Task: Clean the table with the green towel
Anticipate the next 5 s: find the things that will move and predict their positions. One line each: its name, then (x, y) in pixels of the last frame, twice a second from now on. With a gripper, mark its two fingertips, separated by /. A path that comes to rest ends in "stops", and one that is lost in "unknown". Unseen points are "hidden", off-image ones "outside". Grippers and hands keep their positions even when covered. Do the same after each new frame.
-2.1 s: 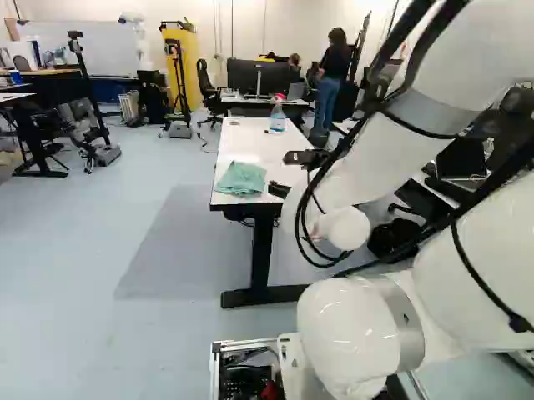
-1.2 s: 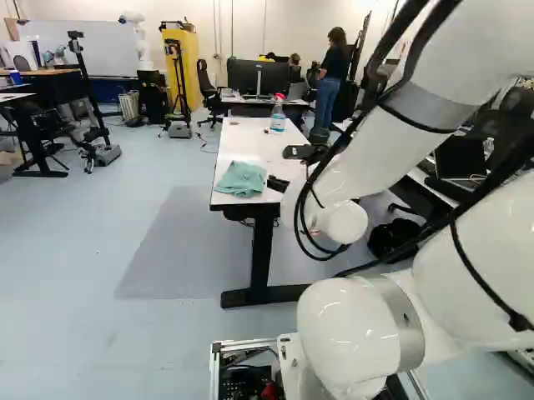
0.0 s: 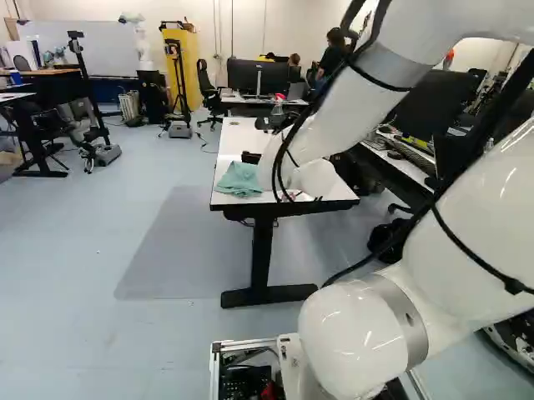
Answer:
robot's right gripper: (247, 154)/(281, 152) (239, 155)/(272, 153) (233, 157)/(266, 154) (230, 161)/(262, 157) (230, 166)/(261, 162) (227, 161)/(257, 158) (228, 168)/(257, 164) (228, 173)/(257, 169) (233, 174)/(251, 171) (241, 173)/(243, 173) (247, 165)/(249, 165)

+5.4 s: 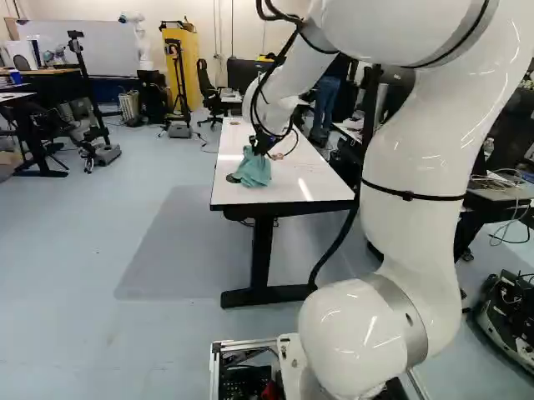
green towel: (253, 168) (265, 160) (275, 160) (279, 156) (271, 152) (268, 155) (265, 158) (262, 160) (262, 161) (264, 161) (272, 162)
robot's right gripper: (256, 157)/(258, 156) (267, 148)/(269, 148) (278, 148)/(280, 148) (282, 145)/(284, 145) (274, 141)/(276, 141) (266, 143)/(268, 143) (265, 149)/(267, 149) (265, 155)/(267, 155) (265, 158)/(267, 158) (267, 159)/(268, 159) (276, 159)/(278, 159)

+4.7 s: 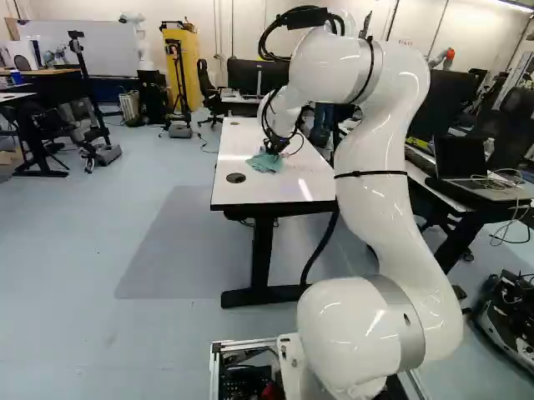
green towel: (265, 162) (276, 162) (286, 163) (296, 165) (303, 168) (304, 172) (295, 172) (286, 170) (276, 168) (270, 166) (268, 164)
robot's right gripper: (270, 159)/(272, 159) (280, 159)/(282, 159) (290, 161)/(292, 161) (301, 162)/(303, 162) (308, 166)/(311, 166) (309, 170)/(311, 171) (298, 168)/(300, 168) (286, 166)/(289, 166) (275, 164)/(277, 164) (266, 160)/(268, 160) (263, 156)/(265, 156)

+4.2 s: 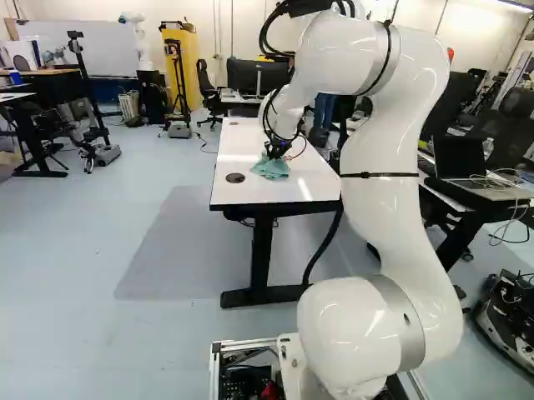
robot's right gripper: (271, 163)/(273, 163) (264, 158)/(266, 158) (266, 156)/(267, 156) (269, 155)/(271, 155) (271, 152)/(273, 152) (273, 152)/(275, 152) (275, 157)/(277, 157) (278, 162)/(280, 162) (279, 164)/(282, 164) (280, 163)/(282, 163) (283, 154)/(285, 155)

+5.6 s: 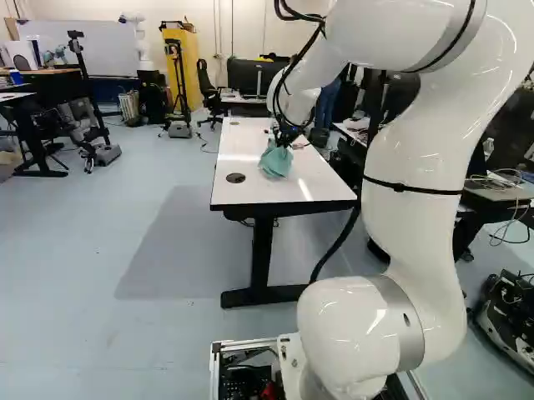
green towel: (276, 160) (270, 156) (265, 161) (265, 162) (265, 164) (264, 165) (264, 165) (264, 165) (260, 163) (256, 164) (256, 169)
robot's right gripper: (279, 149)/(281, 149) (272, 145)/(274, 145) (268, 151)/(270, 151) (268, 157)/(270, 157) (268, 157)/(270, 157) (268, 160)/(270, 160) (268, 162)/(270, 162) (267, 160)/(269, 160) (263, 156)/(265, 156) (257, 159)/(259, 159) (257, 164)/(259, 163)

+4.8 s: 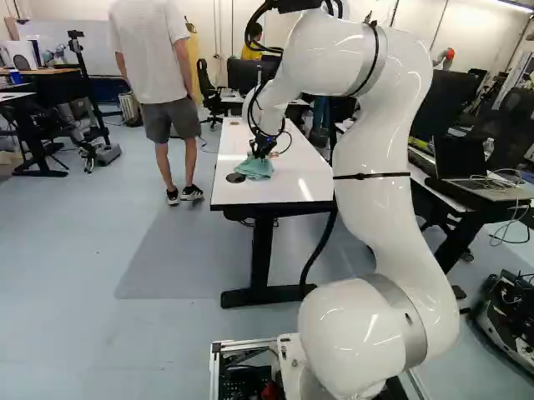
green towel: (255, 168) (257, 172) (267, 173) (272, 173) (277, 173) (283, 177) (289, 181) (292, 182) (302, 182) (314, 182) (319, 179)
robot's right gripper: (257, 162)/(259, 162) (261, 166)/(263, 166) (271, 169)/(274, 168) (279, 169)/(281, 169) (281, 162)/(283, 162) (289, 167)/(291, 167) (297, 171)/(299, 172) (297, 171)/(300, 172) (308, 171)/(310, 172) (319, 171)/(322, 172) (325, 169)/(327, 169)

